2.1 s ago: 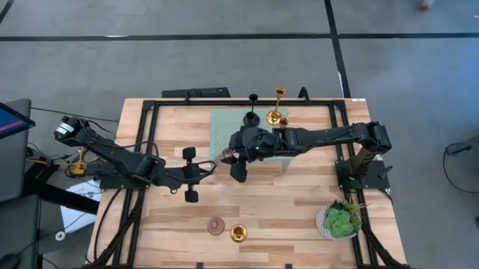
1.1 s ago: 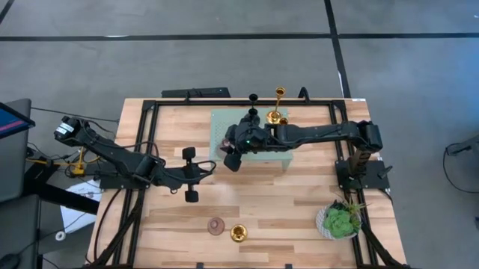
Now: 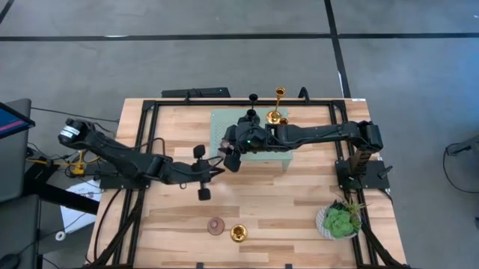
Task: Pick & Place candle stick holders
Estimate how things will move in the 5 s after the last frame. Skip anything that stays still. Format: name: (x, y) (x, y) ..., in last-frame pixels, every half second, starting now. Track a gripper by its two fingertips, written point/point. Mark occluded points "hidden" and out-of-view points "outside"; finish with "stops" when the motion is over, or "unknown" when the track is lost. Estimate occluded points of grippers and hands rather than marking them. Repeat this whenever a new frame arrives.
pink glass candle holder: (227, 149) (227, 149) (227, 149) (227, 149) (227, 149) (227, 147) (228, 144) (229, 140) (229, 138) (228, 129) (229, 119)
robot's left gripper: (225, 170)/(225, 170) (229, 162)/(229, 162) (230, 159)/(230, 159) (230, 156)/(230, 156) (230, 155)/(230, 155) (229, 153)/(229, 153) (230, 153)/(230, 153) (230, 153)/(230, 153) (232, 149)/(232, 149) (229, 132)/(229, 133) (232, 126)/(232, 126)
robot's right gripper: (219, 149)/(222, 140) (218, 149)/(222, 140) (218, 151)/(221, 142) (218, 152)/(222, 142) (220, 153)/(224, 140) (222, 150)/(226, 137) (221, 157)/(223, 144) (234, 170)/(235, 165) (258, 173)/(258, 172) (271, 175)/(271, 175) (272, 176)/(272, 176)

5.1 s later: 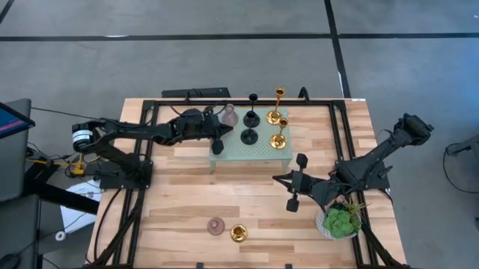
robot's left gripper: (233, 129)/(233, 129) (225, 156)/(225, 156) (205, 184)/(205, 184) (203, 191)/(203, 191) (202, 195)/(202, 195) stops
robot's right gripper: (273, 177)/(273, 177) (282, 181)/(282, 181) (284, 183)/(284, 183) (267, 209)/(267, 209) (254, 219)/(254, 219) (248, 235)/(247, 229) (245, 234)/(243, 224) (243, 234)/(242, 225) (242, 232)/(241, 223) (239, 237)/(238, 229) (237, 240)/(236, 234)

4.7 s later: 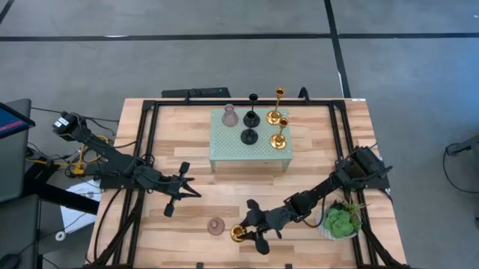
short gold candlestick holder: (239, 233) (239, 236) (244, 210) (249, 183) (254, 165) (258, 152) (261, 142) stops
robot's left gripper: (201, 196)/(201, 196) (201, 196)/(201, 196) (201, 196)/(201, 196) (201, 196)/(201, 196) (201, 196)/(201, 196) (201, 196)/(201, 196) (201, 196)/(201, 196) (201, 196)/(201, 196) (201, 196)/(201, 196) (200, 199)/(200, 199) (198, 220)/(198, 220)
robot's right gripper: (237, 240)/(236, 232) (237, 239)/(236, 235) (235, 231)/(235, 230) (247, 191)/(247, 190) (252, 151)/(253, 150) (257, 138)/(258, 137) (259, 135)/(260, 135) (256, 141)/(261, 135) (260, 143)/(264, 139) (271, 178)/(272, 174) (267, 209)/(267, 209)

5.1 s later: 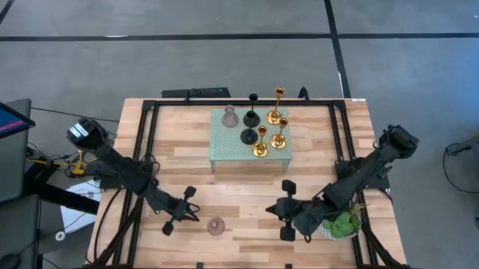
pink glass candle holder: (216, 226) (216, 226) (216, 226) (216, 225) (216, 225) (217, 224) (217, 218) (217, 201) (222, 174) (228, 150) (229, 144)
robot's left gripper: (199, 221)/(199, 221) (208, 217)/(203, 226) (213, 215)/(206, 229) (217, 217)/(211, 230) (221, 221)/(216, 233) (221, 223)/(217, 232) (222, 217)/(219, 226) (220, 199)/(218, 209) (225, 160)/(226, 169) (231, 137)/(234, 145) (232, 131)/(236, 138)

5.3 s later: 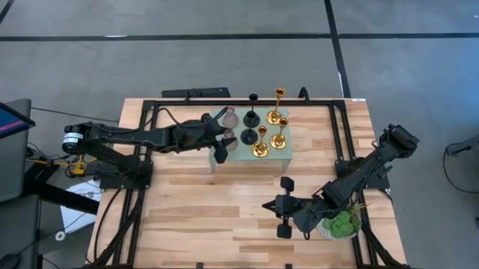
robot's left gripper: (232, 131)/(236, 139) (232, 130)/(236, 139) (228, 127)/(233, 140) (216, 144)/(218, 156) (212, 162)/(212, 163) (202, 164)/(202, 164) (194, 157)/(194, 157) (171, 152)/(171, 152) (174, 147)/(174, 147) (176, 145)/(176, 145) (175, 139)/(175, 139)
robot's right gripper: (263, 206)/(263, 206) (263, 206)/(263, 206) (263, 206)/(263, 206) (267, 210)/(267, 210) (279, 181)/(279, 181) (310, 166)/(310, 166) (325, 153)/(325, 153) (329, 152)/(329, 152) (327, 152)/(327, 152) (321, 153)/(321, 153) (322, 153)/(322, 153)

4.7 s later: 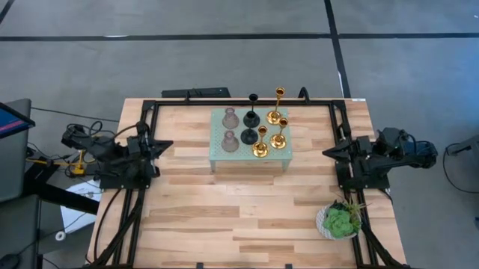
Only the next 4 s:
robot's left gripper: (175, 142)/(175, 142) (176, 138)/(176, 138) (180, 152)/(180, 152) (180, 155)/(180, 155) (180, 154)/(180, 154) (183, 162)/(183, 162) (186, 184)/(186, 184) (188, 186)/(188, 186) (189, 187)/(189, 188)
robot's right gripper: (322, 153)/(322, 153) (322, 153)/(322, 153) (319, 155)/(319, 155) (307, 163)/(307, 163) (301, 172)/(301, 172) (301, 171)/(301, 171) (300, 166)/(300, 166) stops

